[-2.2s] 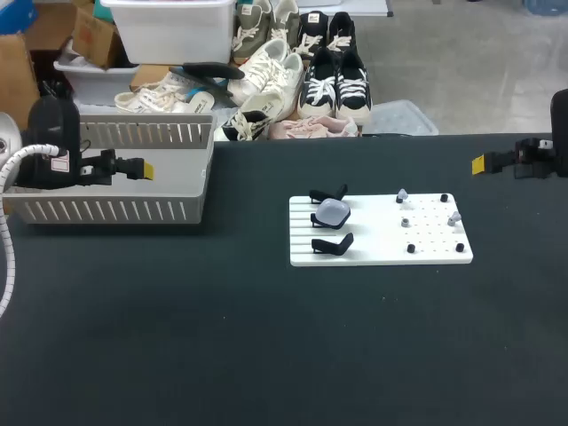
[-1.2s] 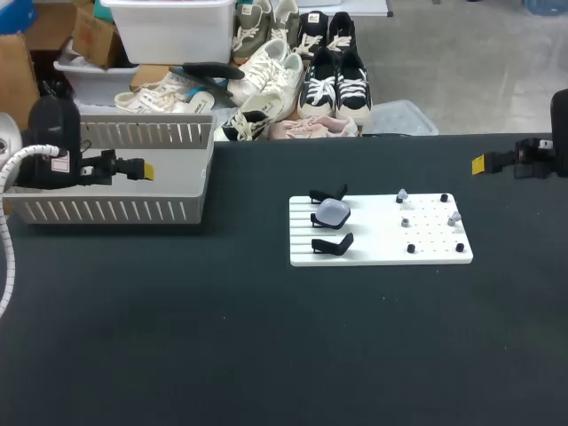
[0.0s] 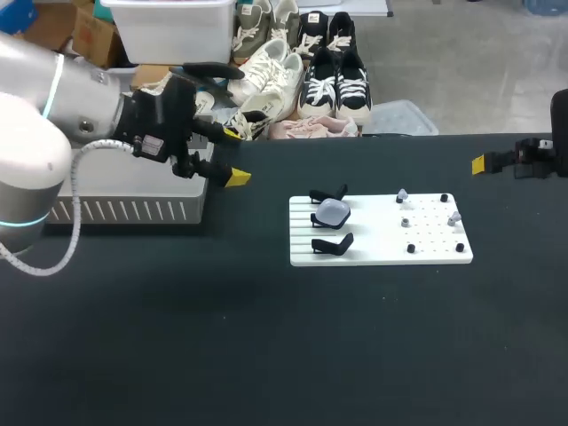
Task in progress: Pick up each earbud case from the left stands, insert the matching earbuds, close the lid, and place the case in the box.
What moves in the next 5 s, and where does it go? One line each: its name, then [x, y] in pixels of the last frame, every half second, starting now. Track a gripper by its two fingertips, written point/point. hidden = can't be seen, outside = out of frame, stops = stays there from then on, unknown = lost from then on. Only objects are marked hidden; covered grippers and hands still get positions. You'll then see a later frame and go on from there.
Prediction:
lavender earbud case: [333, 212] [333, 212] [333, 212] [333, 212] [333, 212] [333, 212] [333, 212] [332, 211] [329, 199] [325, 176] [324, 168]
robot's left gripper: [236, 143]/[244, 177] [272, 169]/[274, 203] [290, 180]/[291, 209] [304, 196]/[303, 218] [316, 198]/[316, 222] [323, 198]/[323, 222] [327, 203]/[327, 221] [328, 204]/[328, 221] [323, 200]/[324, 210] [323, 162]/[323, 173] [321, 167]/[321, 179]

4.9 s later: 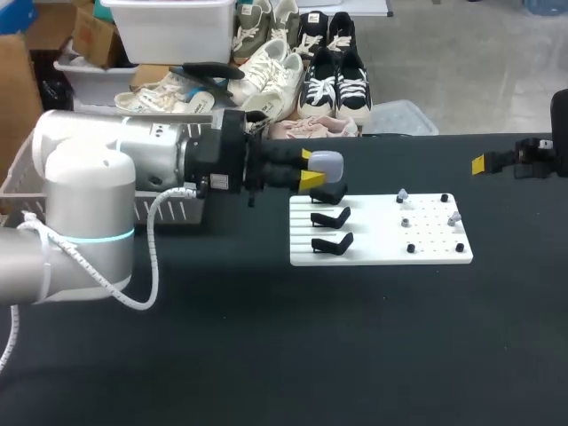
lavender earbud case: [325, 167] [322, 171] [326, 180] [335, 194] [338, 198] [340, 202] stops
robot's left gripper: [323, 164]/[323, 176] [319, 169]/[320, 181] [322, 178]/[324, 190] [333, 192]/[334, 204] [336, 199]/[337, 211] stops
robot's right gripper: [476, 168]/[515, 172] [476, 168]/[515, 172] [476, 169]/[515, 173] [460, 184]/[497, 176] [426, 209]/[461, 193] [397, 217]/[433, 198] [373, 214]/[410, 195] [353, 213]/[390, 193] [348, 212]/[386, 192] [347, 210]/[386, 191] [346, 198]/[386, 179]

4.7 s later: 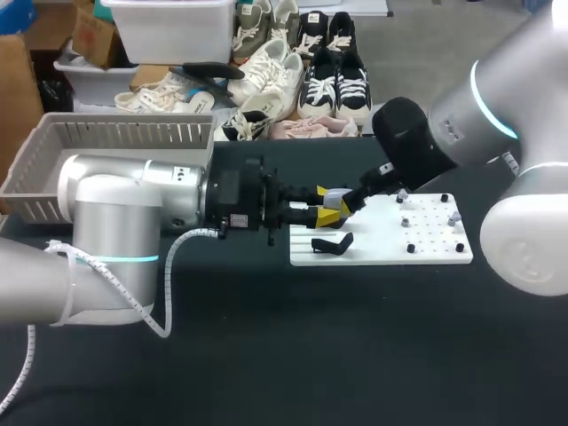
robot's right gripper: [346, 208]/[385, 189] [347, 183]/[387, 163] [400, 179]/[441, 149] [435, 206]/[483, 180] [440, 217]/[486, 195] [450, 217]/[474, 206] [452, 221]/[473, 212] [452, 221]/[469, 213] [454, 221]/[466, 215] [456, 220]/[463, 217] [458, 215]/[465, 212]

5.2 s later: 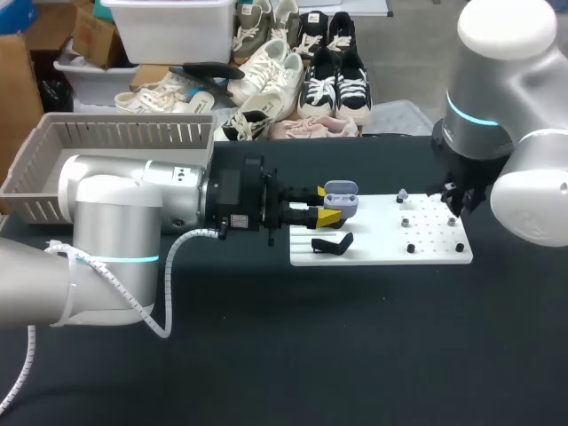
lavender earbud: hidden hidden hidden [449, 221] [441, 220] [437, 212] [402, 195] [381, 190] [366, 188] [354, 187] [345, 189]
robot's right gripper: [459, 211]/[466, 209] [453, 210]/[461, 207] [455, 210]/[464, 207] [445, 219]/[455, 219] [438, 224]/[448, 226] [439, 214]/[448, 216] [407, 193]/[416, 195] [368, 191]/[378, 193] [362, 188]/[371, 189] [348, 183]/[356, 186] [346, 189]/[354, 192]

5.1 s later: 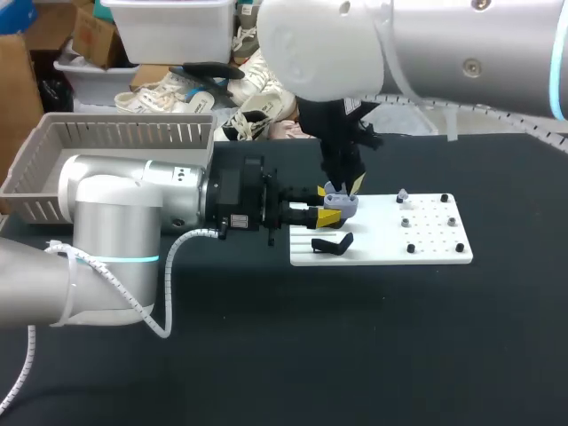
robot's right gripper: [345, 190]/[352, 193] [346, 189]/[353, 191] [346, 192]/[353, 195] [347, 194]/[354, 196] [347, 195]/[354, 198] [339, 194]/[357, 201] [361, 159]/[377, 166] [392, 158]/[422, 169] [396, 160]/[437, 175] [395, 161]/[446, 181] [395, 162]/[446, 181]

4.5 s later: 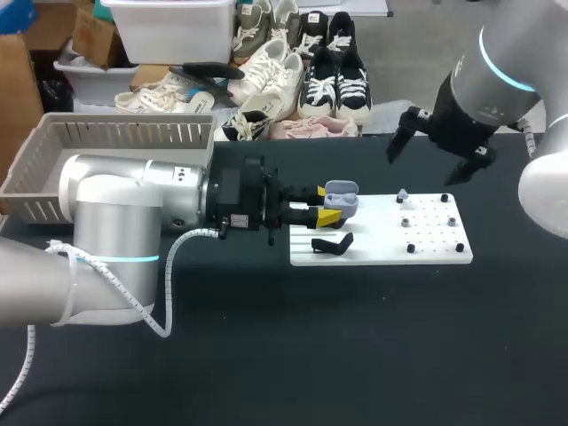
robot's right gripper: [395, 161]/[446, 181] [395, 162]/[446, 181] [386, 175]/[437, 188] [391, 177]/[434, 191] [396, 185]/[419, 193] [397, 189]/[420, 198] [397, 192]/[416, 200] [396, 193]/[411, 200] [397, 195]/[408, 200] [400, 195]/[407, 198] [400, 192]/[407, 195]

